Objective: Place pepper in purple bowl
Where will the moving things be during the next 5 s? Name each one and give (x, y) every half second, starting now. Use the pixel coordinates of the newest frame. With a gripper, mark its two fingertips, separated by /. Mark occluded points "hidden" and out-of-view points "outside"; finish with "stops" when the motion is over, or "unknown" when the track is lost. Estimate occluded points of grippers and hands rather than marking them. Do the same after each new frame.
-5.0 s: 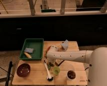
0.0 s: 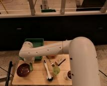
green pepper: (31, 67) (31, 67) (30, 67) (30, 67) (28, 68) (27, 68) (25, 69) (24, 69) (23, 69) (24, 69) (23, 70)
robot's right gripper: (31, 64)/(30, 65) (30, 65)/(29, 65) (29, 65)/(28, 65) (29, 65)/(28, 65) (27, 66)/(26, 66) (26, 67)/(25, 67) (24, 68)/(23, 68) (22, 69)/(22, 69) (24, 69)/(19, 71) (28, 67)/(15, 72) (29, 66)/(15, 72)

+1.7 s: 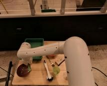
green pepper: (29, 67) (28, 68) (26, 68) (25, 69) (24, 69) (23, 70) (24, 70) (23, 70) (24, 70) stops
robot's right gripper: (28, 65)/(28, 66) (27, 66)/(26, 67) (25, 67)/(24, 68) (23, 68)/(22, 68) (22, 69)/(21, 69) (26, 68)/(17, 72) (28, 66)/(15, 72) (29, 66)/(15, 72) stops

